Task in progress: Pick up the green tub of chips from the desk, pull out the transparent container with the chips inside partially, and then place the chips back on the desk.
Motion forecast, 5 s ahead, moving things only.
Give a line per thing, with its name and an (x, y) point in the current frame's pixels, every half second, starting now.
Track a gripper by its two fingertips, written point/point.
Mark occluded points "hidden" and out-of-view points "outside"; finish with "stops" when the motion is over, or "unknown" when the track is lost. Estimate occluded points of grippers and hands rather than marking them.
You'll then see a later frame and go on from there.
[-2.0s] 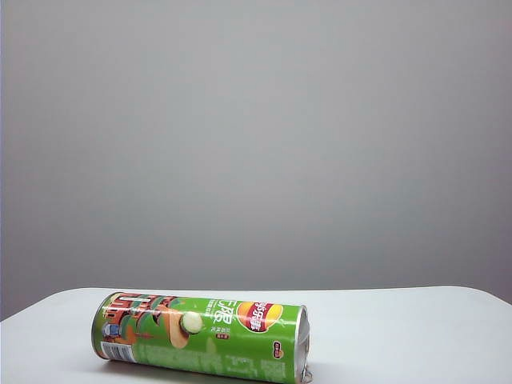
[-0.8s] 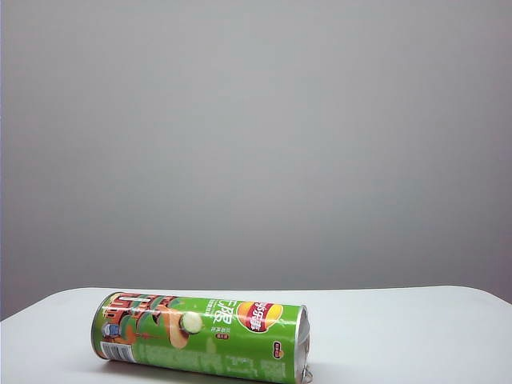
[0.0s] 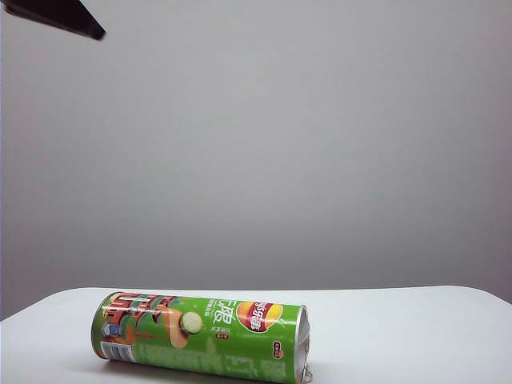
green chips tub: (200, 337) (200, 337) (200, 337) (200, 337) (200, 337) (200, 337) (205, 333) (214, 314) (231, 197) (242, 143) (253, 113)
transparent tray of chips: (204, 338) (204, 338) (204, 338) (204, 338) (204, 338) (204, 338) (209, 333) (218, 314) (235, 197) (246, 142) (257, 113)
robot's left gripper: (103, 39)/(105, 38) (177, 117)/(180, 118) (199, 201)/(183, 229) (205, 242)/(177, 276) (185, 280)/(155, 313) (189, 314)/(159, 347) (192, 327)/(170, 359) (189, 326)/(179, 351) (190, 232)/(189, 250) (212, 159)/(204, 176) (223, 135)/(214, 150)
robot's right gripper: outside outside outside outside (480, 126)/(481, 127) (476, 132)/(477, 133) (471, 145)/(472, 146) (464, 138)/(465, 139) (423, 77)/(424, 79) (386, 44)/(394, 66) (380, 68)/(388, 89)

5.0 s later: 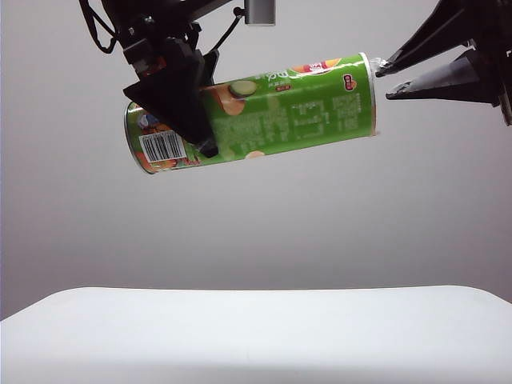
green chips tub: (251, 114) (267, 102) (274, 98) (273, 98) (232, 116) (205, 127) (185, 142) (198, 232) (204, 284) (201, 316) (199, 329)
transparent tray of chips: (255, 114) (271, 102) (278, 97) (281, 96) (287, 109) (283, 119) (256, 136) (262, 226) (265, 277) (257, 310) (250, 323)
robot's left gripper: (222, 135)/(213, 151) (238, 126)/(232, 141) (247, 122)/(241, 136) (238, 126)/(232, 141) (185, 147)/(176, 160) (197, 144)/(190, 152) (163, 156)/(156, 164) (172, 243)/(166, 252) (173, 306)/(172, 317) (169, 337)/(173, 348) (165, 343)/(173, 356)
robot's right gripper: (380, 70)/(389, 91) (375, 48)/(381, 69) (374, 48)/(375, 52) (385, 51)/(386, 55) (398, 56)/(399, 59) (386, 11)/(409, 94) (412, 55)/(446, 106) (442, 32)/(475, 88) (457, 40)/(493, 101) stops

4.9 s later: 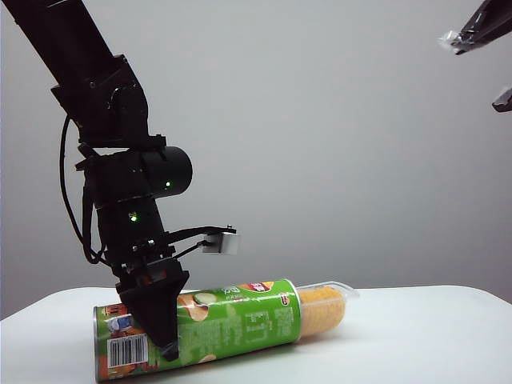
robot's left gripper: (165, 342)/(172, 354) (168, 352)/(184, 371) (164, 354)/(182, 376) (152, 303)/(171, 317) (112, 182)/(133, 196) outside outside outside outside outside outside
robot's right gripper: (459, 43)/(495, 103) (459, 43)/(495, 103) (460, 44)/(496, 104) (460, 44)/(496, 104) (461, 49)/(499, 106) (483, 65)/(496, 79) outside outside outside outside outside

